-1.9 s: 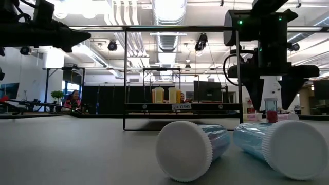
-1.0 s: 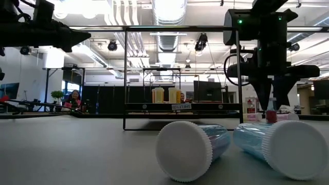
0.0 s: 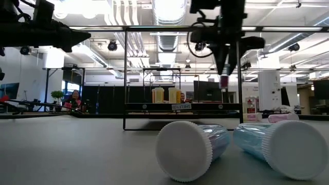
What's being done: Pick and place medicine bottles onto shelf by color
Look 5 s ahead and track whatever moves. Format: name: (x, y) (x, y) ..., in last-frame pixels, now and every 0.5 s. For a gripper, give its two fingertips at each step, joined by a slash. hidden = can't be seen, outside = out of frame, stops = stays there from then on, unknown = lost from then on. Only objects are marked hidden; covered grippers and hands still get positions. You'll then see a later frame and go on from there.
blue bottle with red pills: (224, 77) (206, 82) (187, 88) (169, 94) (160, 94) stops
right gripper: (220, 75)/(229, 75) (201, 81)/(210, 81) (182, 88)/(191, 88) (164, 94)/(173, 94) (155, 93)/(165, 94) (152, 93)/(162, 94) (152, 94)/(165, 94) (160, 81)/(174, 82) (184, 65)/(196, 65) (225, 70)/(236, 70) (251, 82)/(263, 82)

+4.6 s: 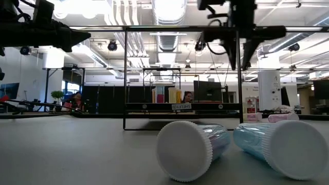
pink medicine bottle: (283, 119) (283, 119) (283, 119) (283, 119) (283, 119) (283, 119) (283, 119) (283, 111) (282, 102) (281, 92) (268, 76)
right gripper: (233, 70)/(244, 70) (256, 84)/(268, 85) (262, 93)/(281, 94) (267, 102)/(293, 104) (273, 112)/(305, 113) (272, 118)/(302, 121) (274, 120)/(300, 122) (275, 111)/(298, 113) (277, 99)/(295, 102) (278, 88)/(293, 91) (262, 70)/(278, 71)

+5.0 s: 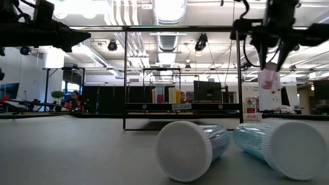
pink medicine bottle: (268, 76) (228, 66) (210, 74) (207, 85) (202, 86) (191, 87) (176, 90) (167, 89) (160, 90) (157, 91) (156, 91)
right gripper: (262, 70)/(278, 71) (225, 59)/(237, 62) (206, 66)/(217, 69) (202, 77)/(214, 79) (196, 77)/(208, 79) (184, 78)/(197, 80) (169, 81)/(182, 83) (160, 80)/(173, 82) (153, 81)/(165, 83) (150, 83)/(162, 84) (148, 83)/(161, 85)

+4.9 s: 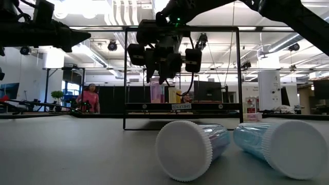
right gripper: (148, 83)/(160, 84) (150, 82)/(164, 86) (165, 75)/(181, 79) (191, 64)/(205, 66) (220, 62)/(234, 64) (242, 72)/(254, 73) (243, 88)/(255, 88) (249, 98)/(262, 98) (260, 101)/(275, 100) (260, 100)/(275, 100) (267, 95)/(283, 95)

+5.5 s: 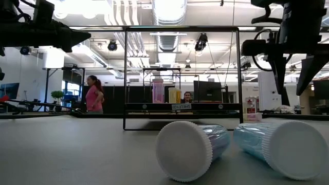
pink medicine bottle: (252, 117) (252, 117) (252, 117) (252, 117) (252, 117) (252, 117) (253, 117) (253, 117) (253, 118) (256, 118) (265, 118)
right gripper: (280, 94)/(298, 95) (276, 85)/(289, 86) (262, 93)/(272, 92) (254, 101)/(262, 101) (250, 110)/(261, 109) (249, 118)/(262, 116) (250, 121)/(263, 120) (252, 122)/(263, 121) (253, 122)/(263, 121) (255, 123)/(265, 122) (262, 124)/(273, 123)

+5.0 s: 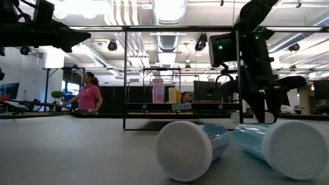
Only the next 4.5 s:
pink medicine bottle: (265, 118) (264, 115) (266, 116) (267, 119) (266, 119) (265, 119) (263, 119) (262, 119) (255, 117) (252, 114)
right gripper: (262, 124)/(273, 123) (259, 120)/(271, 119) (260, 122)/(274, 121) (260, 124)/(276, 123) (258, 124)/(277, 123) (256, 124)/(274, 123) (257, 124)/(269, 123) (255, 124)/(268, 123) (247, 122)/(260, 121) (244, 119)/(258, 118)

